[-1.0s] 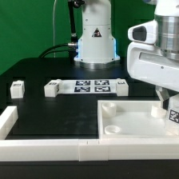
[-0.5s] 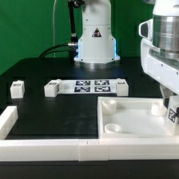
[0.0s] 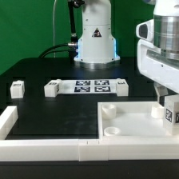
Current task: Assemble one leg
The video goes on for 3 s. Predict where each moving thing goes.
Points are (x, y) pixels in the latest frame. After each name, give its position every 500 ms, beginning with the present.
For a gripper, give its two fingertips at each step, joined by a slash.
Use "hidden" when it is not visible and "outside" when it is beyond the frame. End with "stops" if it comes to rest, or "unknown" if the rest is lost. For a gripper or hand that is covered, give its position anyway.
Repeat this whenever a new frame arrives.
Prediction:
white square tabletop: (138, 124) (138, 124) (138, 124) (136, 123) (135, 120) (127, 116) (126, 120)
white table leg with tags: (173, 116) (173, 116) (173, 116) (172, 116) (171, 115) (156, 114) (153, 114)
gripper: (168, 106)/outside (157, 111)/outside (155, 113)/outside (161, 114)/outside (165, 112)/outside (147, 107)/(161, 114) (138, 104)/(166, 117)

